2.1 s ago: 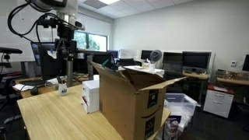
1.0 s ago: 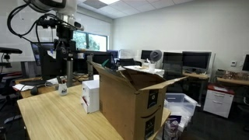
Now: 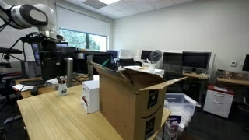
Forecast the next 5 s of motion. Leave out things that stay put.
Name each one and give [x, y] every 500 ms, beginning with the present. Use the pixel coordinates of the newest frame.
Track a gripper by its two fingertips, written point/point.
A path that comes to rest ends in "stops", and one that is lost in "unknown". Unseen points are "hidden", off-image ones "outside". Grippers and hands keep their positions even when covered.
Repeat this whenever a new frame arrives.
black robot gripper: [43, 66]/[56, 66] [41, 67]/[54, 66] [39, 69]/[52, 68] [36, 72]/[50, 71] [35, 74]/[49, 72] [39, 74]/[52, 73] [44, 75]/[56, 73] [50, 76]/[61, 74] [52, 77]/[63, 75] [53, 77]/[61, 76] [56, 78]/[59, 77]

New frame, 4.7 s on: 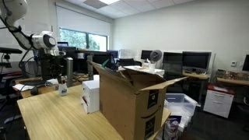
foam brush with wooden handle: [61, 85] [61, 85] [60, 78] [60, 72] [61, 65] [65, 71] [64, 84] [64, 86] [63, 86] [63, 87] [62, 89]
black robot gripper: [54, 78]/[61, 77] [57, 78]/[59, 77] [56, 71]/[58, 71] [56, 64]/[58, 64] [57, 57]/[59, 56] [61, 61]/[63, 61] [62, 75]/[64, 75] [62, 77]/[64, 77] [62, 77]/[64, 77] [60, 78]/[63, 78] [61, 80]/[63, 80]

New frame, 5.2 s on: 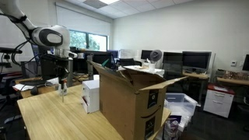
foam brush with wooden handle: [63, 89] [63, 91] [61, 93] [61, 93] [62, 92] [63, 92] [62, 93] [60, 94] [51, 111] [48, 115] [48, 115]
black robot gripper: [61, 81]/[63, 81] [61, 83]/[63, 83] [59, 84]/[61, 84] [59, 84]/[62, 84] [60, 84]/[63, 84] [61, 84]/[63, 84] [59, 84]/[63, 84] [56, 85]/[66, 84] [55, 85]/[67, 83] [54, 85]/[67, 83] [47, 82]/[61, 80]

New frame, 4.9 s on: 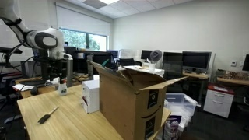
black and white marker: [61, 86] [61, 86] [61, 86] [61, 86] [61, 86] [61, 86] [61, 85] [61, 81] [60, 74] [59, 75] [59, 79]
black robot gripper: [47, 82]/[61, 80] [47, 79]/[60, 78] [49, 80]/[61, 78] [52, 80]/[62, 79] [54, 81]/[63, 79] [58, 81]/[60, 80] [59, 80]/[61, 80] [59, 76]/[61, 76] [58, 69]/[60, 68] [57, 70]/[60, 70] [58, 74]/[60, 74]

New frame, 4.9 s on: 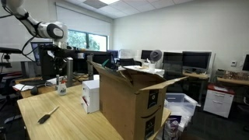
black and white marker: [58, 77] [62, 83] [63, 86] [63, 87] [61, 89] [58, 91] stops
black robot gripper: [56, 72]/[59, 72] [61, 78]/[63, 78] [61, 81]/[64, 81] [61, 82]/[64, 82] [59, 84]/[62, 84] [57, 87]/[59, 87] [55, 88]/[58, 88] [55, 89]/[58, 89] [55, 89]/[59, 89] [52, 88]/[62, 87] [49, 85]/[61, 84]

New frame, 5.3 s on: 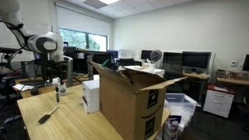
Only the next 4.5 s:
black robot gripper: [47, 84]/[61, 82] [46, 80]/[59, 78] [48, 80]/[61, 79] [52, 80]/[64, 79] [55, 80]/[66, 79] [58, 80]/[65, 79] [59, 80]/[64, 80] [60, 80]/[63, 80] [59, 80]/[65, 79] [57, 80]/[67, 79]

